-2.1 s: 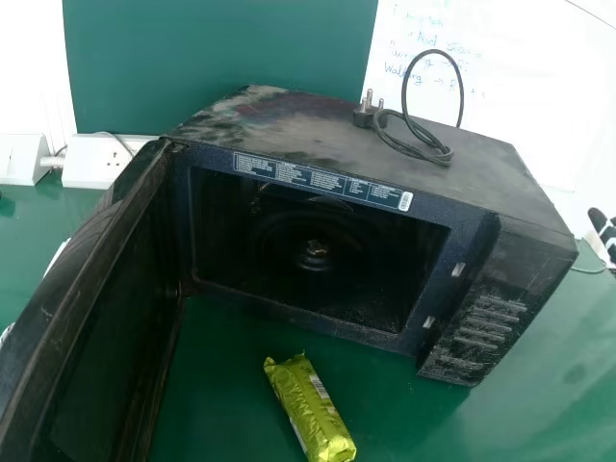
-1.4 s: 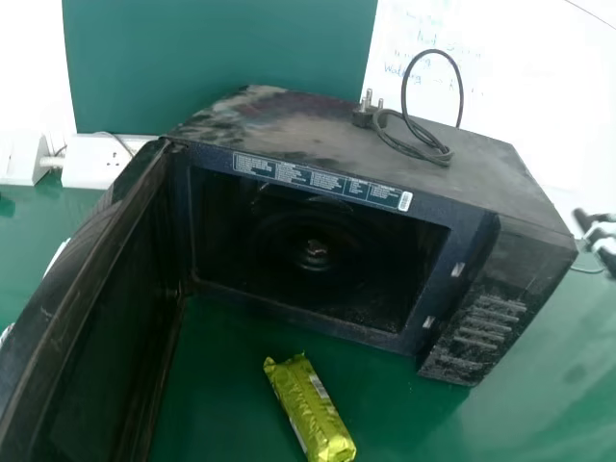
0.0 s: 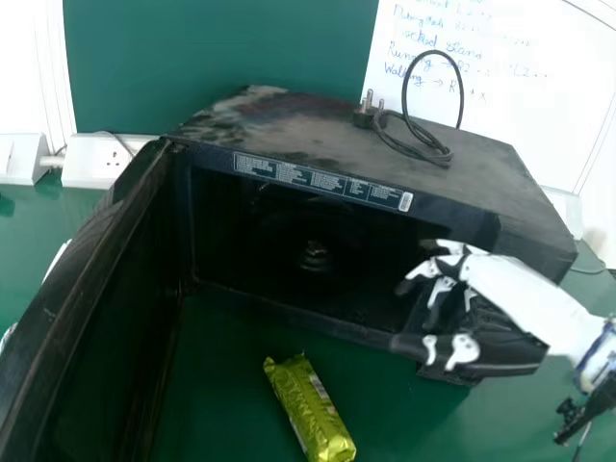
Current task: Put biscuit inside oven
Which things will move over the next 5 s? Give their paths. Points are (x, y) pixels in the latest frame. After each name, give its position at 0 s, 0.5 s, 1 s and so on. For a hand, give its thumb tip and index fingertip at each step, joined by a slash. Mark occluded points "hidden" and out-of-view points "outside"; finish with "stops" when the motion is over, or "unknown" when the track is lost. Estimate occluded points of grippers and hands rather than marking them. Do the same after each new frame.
black microwave door: (94, 348) (94, 348) (94, 348) (95, 349) (96, 349) (100, 351) (105, 352) (109, 354) stops
right robot hand: (391, 343)/(397, 292) (353, 380)/(374, 324) (334, 389)/(365, 341) (316, 393)/(353, 346) (299, 397)/(342, 352) (284, 403)/(330, 358) (270, 410)/(318, 364) (277, 406)/(327, 364) (288, 408)/(338, 368) (286, 421)/(331, 380) (286, 421)/(329, 383)

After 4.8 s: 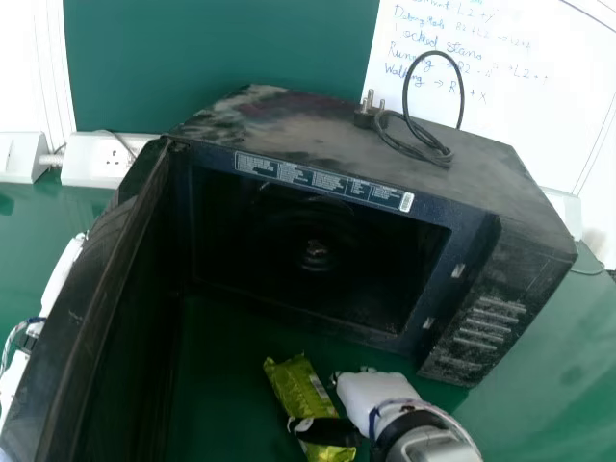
green biscuit packet: (310, 410) (310, 410) (310, 410) (308, 411) (307, 413) (297, 415) (300, 413) (308, 410) (315, 407) (325, 370) (336, 326)
black microwave door: (111, 354) (112, 355) (114, 355) (118, 357) (125, 359) (138, 361) (144, 361) (148, 361) (152, 361) (156, 361) (159, 361)
right robot hand: (287, 424)/(329, 385) (286, 417)/(329, 380) (285, 411)/(328, 374) (282, 412)/(325, 377) (280, 418)/(323, 381) (272, 433)/(302, 390) (276, 426)/(304, 387) (283, 414)/(313, 382) (290, 402)/(322, 376) (300, 364)/(334, 340) (311, 321)/(346, 295)

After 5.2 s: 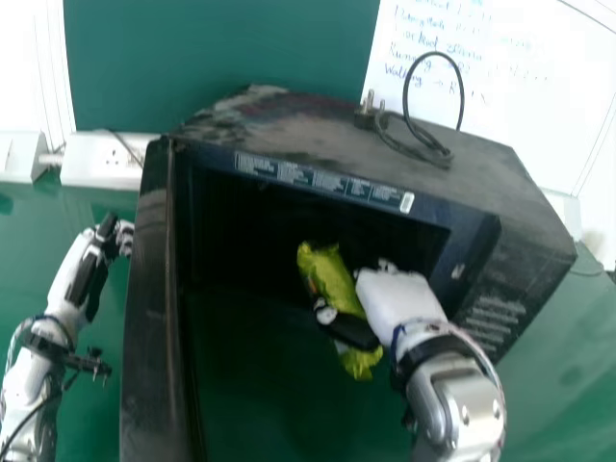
green biscuit packet: (340, 308) (319, 289) (297, 272) (297, 258) (299, 247) (302, 248) (301, 256) stops
left robot hand: (113, 214)/(138, 231) (112, 214)/(138, 231) (110, 214)/(140, 232) (105, 212)/(137, 236) stops
right robot hand: (316, 303)/(351, 277) (297, 284)/(329, 258) (276, 271)/(306, 243) (278, 259)/(306, 229) (282, 249)/(308, 221) (287, 249)/(313, 222) (289, 256)/(320, 227) (290, 277)/(321, 237) (311, 294)/(340, 240) (351, 286)/(398, 230) (464, 215)/(488, 182)

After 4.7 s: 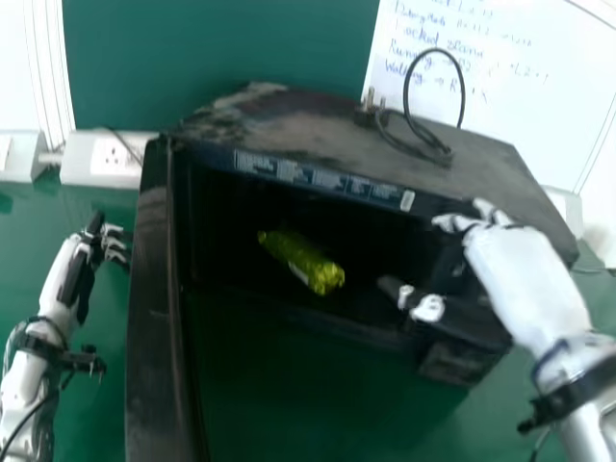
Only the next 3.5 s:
black microwave door: (164, 361) (164, 361) (214, 349) (276, 319) (310, 293) (316, 281) (316, 282) (319, 273)
left robot hand: (100, 212)/(136, 238) (100, 212)/(138, 233) (123, 225)/(159, 247) (147, 239)/(173, 258) (157, 245)/(178, 263) (157, 248)/(177, 262) (171, 253)/(188, 263) (173, 252)/(190, 255)
right robot hand: (379, 281)/(432, 223) (520, 171)/(526, 155) outside outside outside outside outside outside

